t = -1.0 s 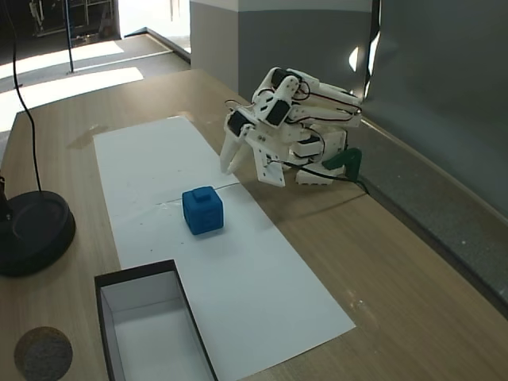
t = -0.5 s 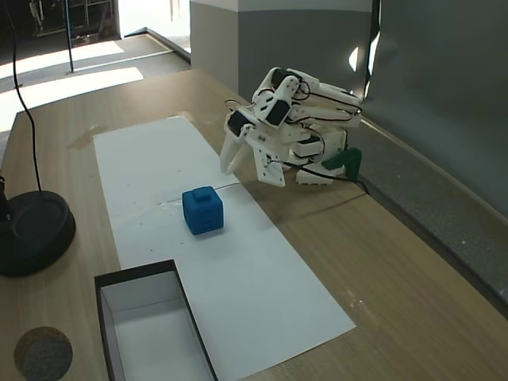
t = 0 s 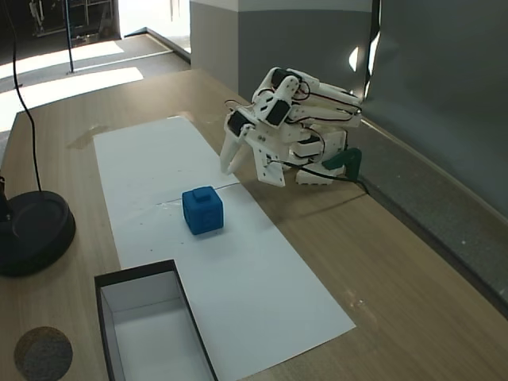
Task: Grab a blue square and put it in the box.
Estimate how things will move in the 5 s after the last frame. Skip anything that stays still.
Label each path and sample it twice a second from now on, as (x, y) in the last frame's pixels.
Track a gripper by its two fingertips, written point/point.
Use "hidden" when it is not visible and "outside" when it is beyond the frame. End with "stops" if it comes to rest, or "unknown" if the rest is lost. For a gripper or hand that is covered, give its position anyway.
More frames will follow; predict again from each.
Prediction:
blue cube: (203, 210) (203, 210) (203, 210) (203, 210) (203, 210) (200, 210) (201, 210) (159, 140) (142, 225) (147, 261) (171, 377)
gripper: (225, 173)/(225, 173) (225, 173)/(225, 173) (205, 142)/(186, 123) (215, 149)/(177, 154) (216, 187)/(180, 206) (213, 200)/(177, 220) (211, 212)/(197, 220) (157, 154)/(141, 148) (142, 244)/(125, 241) (153, 264)/(115, 269) (171, 168)/(169, 168)

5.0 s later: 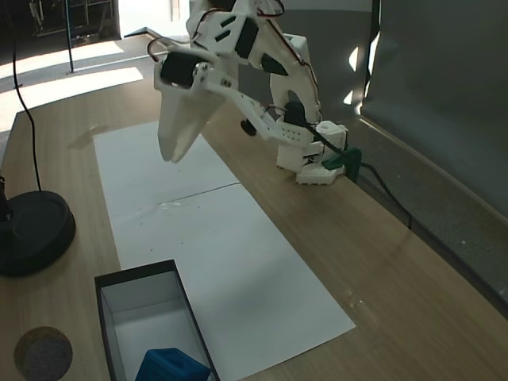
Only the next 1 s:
gripper: (171, 168)/(169, 168) (216, 50)/(216, 50) (216, 81)/(216, 81)

